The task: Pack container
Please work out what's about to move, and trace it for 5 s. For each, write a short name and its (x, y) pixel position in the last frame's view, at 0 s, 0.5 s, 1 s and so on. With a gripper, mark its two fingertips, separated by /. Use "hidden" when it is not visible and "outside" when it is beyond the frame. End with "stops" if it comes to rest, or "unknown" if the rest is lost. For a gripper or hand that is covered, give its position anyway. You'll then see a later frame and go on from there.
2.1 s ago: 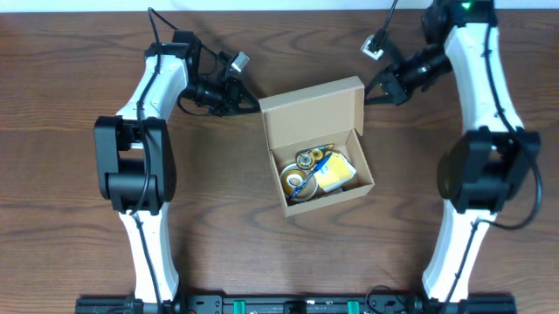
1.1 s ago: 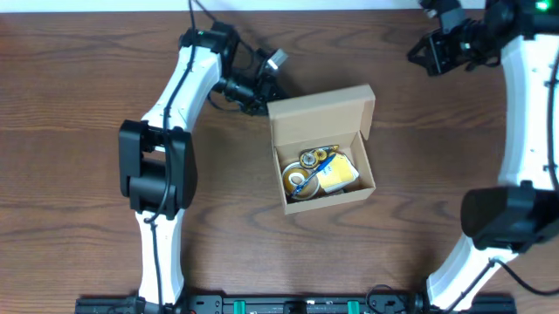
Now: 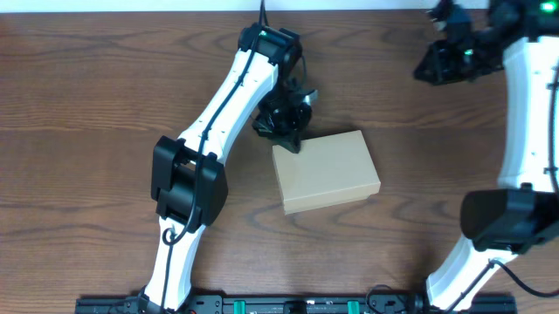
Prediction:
cardboard box with hinged lid: (326, 171) (326, 171) (326, 171) (330, 171) (335, 172) (339, 172) (338, 172) (337, 172) (336, 172) (335, 172) (324, 173)
robot's left gripper: (295, 152)/(296, 152) (287, 149)/(288, 149) (266, 174)/(267, 175) (286, 185)/(287, 185) (296, 164)/(298, 165) (307, 168)/(309, 168) (308, 177)/(309, 177) (308, 183)/(309, 183) (295, 179)/(297, 179) (270, 128)/(273, 128) (241, 115)/(245, 115)
robot's right gripper: (414, 75)/(414, 75) (359, 141)/(359, 141) (365, 149)/(365, 149) (360, 167)/(360, 167) (362, 160)/(362, 160) (385, 157)/(385, 157) (384, 171)/(384, 171) (383, 172)/(383, 172) (382, 158)/(382, 158) (398, 170)/(398, 170) (369, 185)/(369, 185)

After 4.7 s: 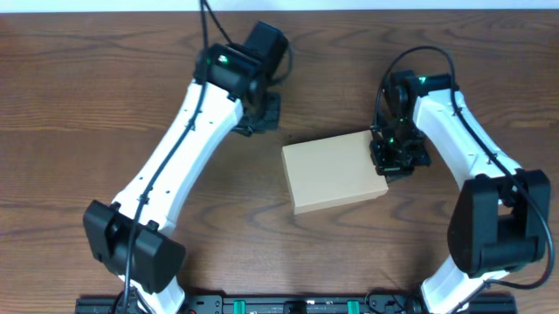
cardboard box with hinged lid: (335, 172) (317, 173) (308, 174) stops
robot's left gripper: (254, 124)/(257, 124) (240, 118)/(243, 118) (227, 129)/(230, 129) (242, 164)/(245, 164) (258, 153)/(264, 153) (256, 153)/(263, 152) (241, 153)/(252, 151) (240, 153)/(252, 151) (245, 158)/(255, 157) (203, 141)/(227, 135) (164, 87)/(209, 77)
robot's right gripper: (387, 181)/(387, 181) (359, 186)/(359, 186) (381, 161)/(381, 161) (403, 105)/(403, 105) (404, 108)/(404, 108) (411, 111)/(411, 111) (393, 155)/(393, 155) (355, 157)/(355, 157) (358, 154)/(358, 154) (394, 140)/(416, 143) (396, 83)/(440, 85)

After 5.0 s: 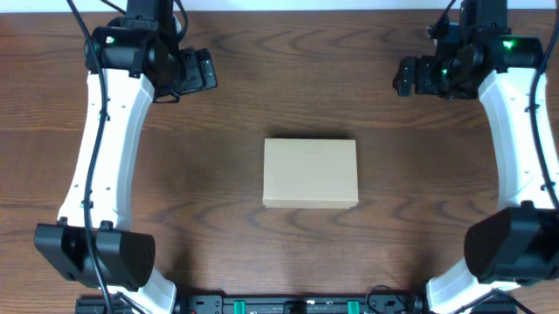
robot's left gripper: (164, 87)/(209, 77) (163, 101)/(208, 91) (159, 112)/(205, 103) (125, 133)/(178, 117) (31, 214)/(97, 197) (77, 239)/(132, 222) (135, 245)/(183, 244) (72, 226)/(125, 219) (88, 170)/(141, 156) (115, 178)/(162, 166) (128, 182)/(172, 172)

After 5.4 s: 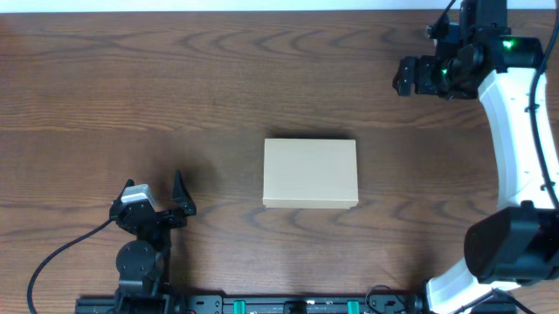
robot's right gripper: (396, 83)/(440, 85) (396, 83)/(440, 85) (396, 88)/(440, 91) (467, 33)/(531, 9) (443, 170)/(528, 131) (384, 201)/(438, 169) (370, 187)/(418, 161) (385, 175)/(434, 164) (382, 180)/(431, 168) stops

